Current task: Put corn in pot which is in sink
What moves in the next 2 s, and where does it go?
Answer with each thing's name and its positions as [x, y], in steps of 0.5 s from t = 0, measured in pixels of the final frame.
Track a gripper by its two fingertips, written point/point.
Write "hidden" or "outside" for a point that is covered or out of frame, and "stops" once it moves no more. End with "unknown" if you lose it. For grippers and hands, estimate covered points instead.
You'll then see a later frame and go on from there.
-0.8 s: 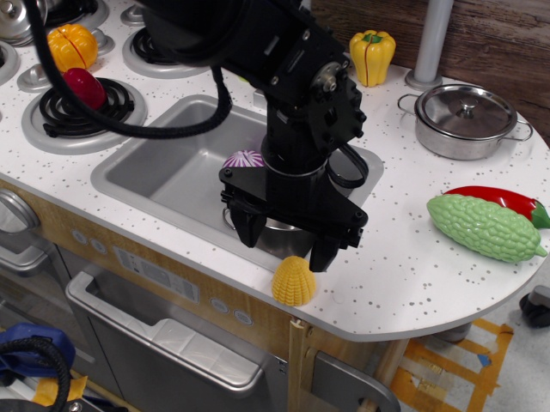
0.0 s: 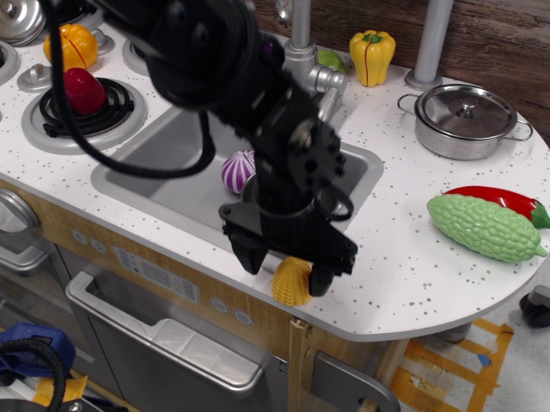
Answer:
yellow toy corn: [293, 281] [282, 280] [283, 234] [282, 211] [280, 211]
black robot gripper: [253, 273]/[316, 295] [257, 284]/[307, 300] [262, 237]/[306, 257] [262, 199]/[301, 223] [259, 185]/[296, 210]

